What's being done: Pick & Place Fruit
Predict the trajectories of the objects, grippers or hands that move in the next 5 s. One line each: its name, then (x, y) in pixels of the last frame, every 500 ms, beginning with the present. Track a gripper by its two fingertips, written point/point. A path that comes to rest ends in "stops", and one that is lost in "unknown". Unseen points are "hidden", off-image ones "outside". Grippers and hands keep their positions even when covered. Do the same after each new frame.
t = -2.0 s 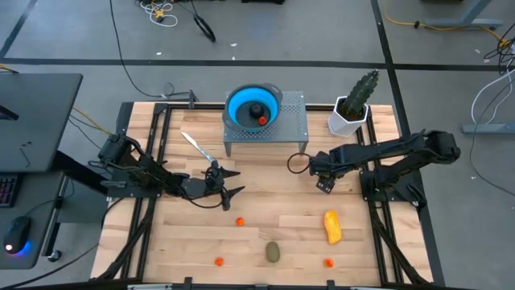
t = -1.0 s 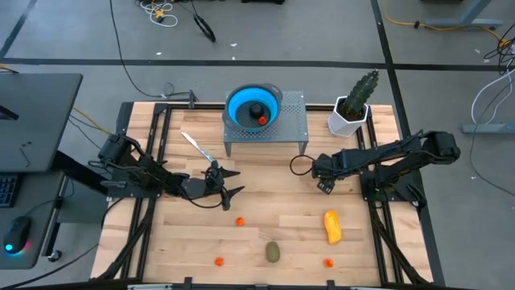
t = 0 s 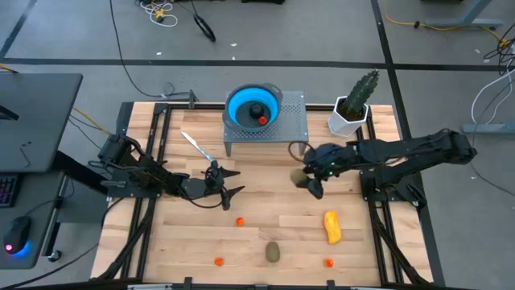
brown kiwi: (299, 177) (270, 132) (259, 113) (252, 110) (244, 107) stops
yellow mango: (332, 226) (332, 226) (332, 226) (332, 226) (332, 226) (332, 226) (332, 226) (332, 226) (333, 227) (335, 232) (339, 238)
robot's right gripper: (297, 185)/(299, 175) (264, 139)/(269, 127) (250, 113)/(257, 101) (251, 108)/(260, 97) (251, 109)/(262, 95) (262, 164)/(264, 147) (295, 209)/(296, 194) (322, 221)/(332, 209) (328, 226)/(340, 217) (326, 231)/(339, 223) (329, 239)/(340, 230)

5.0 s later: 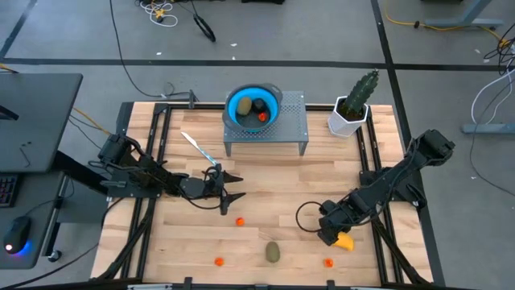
yellow mango: (339, 238) (342, 239) (341, 237) (324, 215) (292, 165) (261, 116) (257, 114) (253, 119) stops
robot's left gripper: (243, 180)/(246, 193) (243, 180)/(246, 193) (243, 179)/(246, 193) (243, 178)/(246, 191) (243, 178)/(246, 191) (242, 176)/(246, 190) (242, 177)/(246, 190) (242, 177)/(246, 190) (242, 178)/(245, 191) (241, 212)/(235, 225) (241, 213)/(238, 225)
robot's right gripper: (329, 239)/(340, 230) (334, 242)/(344, 230) (336, 242)/(345, 233) (303, 216)/(310, 208) (257, 128)/(264, 118) (246, 110)/(254, 100) (249, 102)/(259, 89) (249, 102)/(261, 86) (265, 181)/(267, 162) (291, 214)/(292, 195) (288, 216)/(289, 198)

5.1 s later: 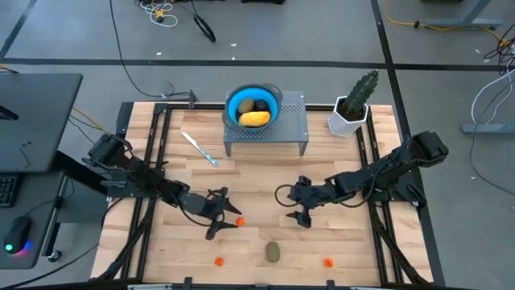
small red-orange fruit: (240, 222) (240, 222) (240, 222) (240, 221) (241, 221) (242, 222) (246, 182) (249, 118) (244, 116) (238, 114) (237, 114)
robot's left gripper: (241, 214)/(238, 227) (240, 213)/(237, 225) (242, 213)/(240, 225) (245, 214)/(243, 225) (244, 216)/(243, 223) (245, 220)/(245, 220) (248, 183)/(248, 183) (251, 117)/(251, 118) (249, 106)/(252, 111) (239, 106)/(243, 117) (241, 172)/(240, 181)
robot's right gripper: (287, 215)/(288, 198) (282, 215)/(285, 197) (281, 218)/(284, 200) (282, 219)/(284, 201) (282, 218)/(284, 200) (282, 218)/(284, 200) (282, 219)/(284, 201) (280, 216)/(283, 198) (279, 215)/(282, 197) (279, 216)/(283, 198) (291, 245)/(288, 227)

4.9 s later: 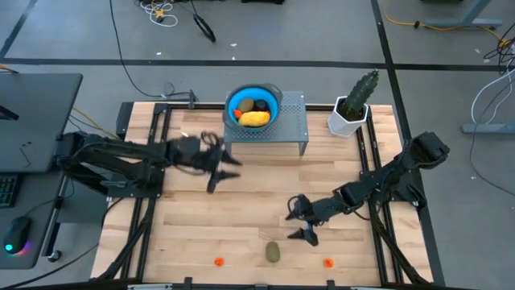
small orange fruit: (328, 263) hidden (328, 263) (329, 263) (330, 265) (330, 264) (325, 261) (292, 207) (266, 151) (256, 122) (250, 106)
robot's left gripper: (242, 163)/(241, 173) (236, 187)/(235, 196) (239, 188)/(238, 197) (241, 185)/(241, 194) (240, 179)/(241, 188) (240, 178)/(241, 186) (240, 178)/(241, 186) (241, 180)/(241, 189) stops
robot's right gripper: (288, 238)/(286, 220) (308, 263)/(309, 247) (322, 275)/(322, 259) (327, 276)/(323, 258) (329, 274)/(324, 258) (328, 268)/(326, 261) (324, 262)/(324, 261) (291, 214)/(291, 213) (265, 150)/(265, 149) (255, 120)/(256, 119) (248, 104)/(248, 103)

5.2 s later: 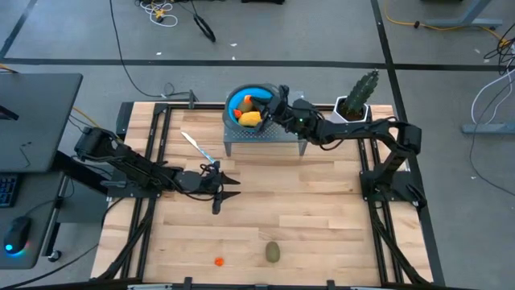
small orange fruit: (248, 99) (246, 103) (245, 107) stops
robot's left gripper: (240, 183)/(241, 192) (240, 184)/(241, 192) (240, 186)/(240, 195) (239, 186)/(240, 195) (239, 202)/(237, 211) (220, 223)/(216, 232) (217, 243)/(212, 253) (224, 252)/(216, 267) (224, 257)/(217, 270) (223, 256)/(218, 266) (219, 261)/(217, 265)
robot's right gripper: (250, 99)/(250, 99) (251, 102)/(252, 100) (248, 121)/(251, 113) (266, 195)/(265, 186) (279, 223)/(278, 214) (281, 218)/(280, 210) stops

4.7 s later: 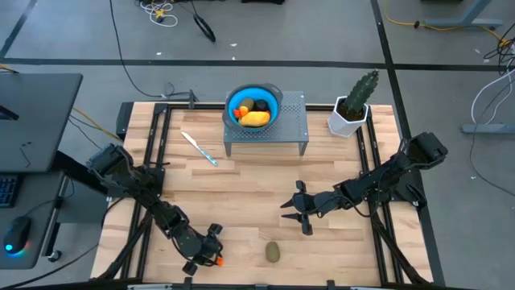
small orange fruit: (219, 261) (220, 263) (227, 211) (234, 160) (241, 108) (242, 121) stops
robot's left gripper: (222, 258)/(217, 265) (219, 263)/(219, 263) (231, 244)/(231, 244) (243, 148)/(244, 149) (238, 109)/(239, 109) (235, 104)/(241, 113) (241, 144)/(243, 156) (235, 180)/(236, 190) (235, 189)/(236, 198) (235, 196)/(235, 205) (234, 198)/(234, 207)
robot's right gripper: (282, 216)/(281, 208) (282, 216)/(281, 208) (282, 216)/(281, 208) (281, 215)/(281, 206) (281, 213)/(281, 204) (281, 213)/(281, 204) (281, 215)/(281, 207) (278, 218)/(276, 206) (269, 246)/(266, 228) (271, 261)/(269, 239) (269, 264)/(266, 240)

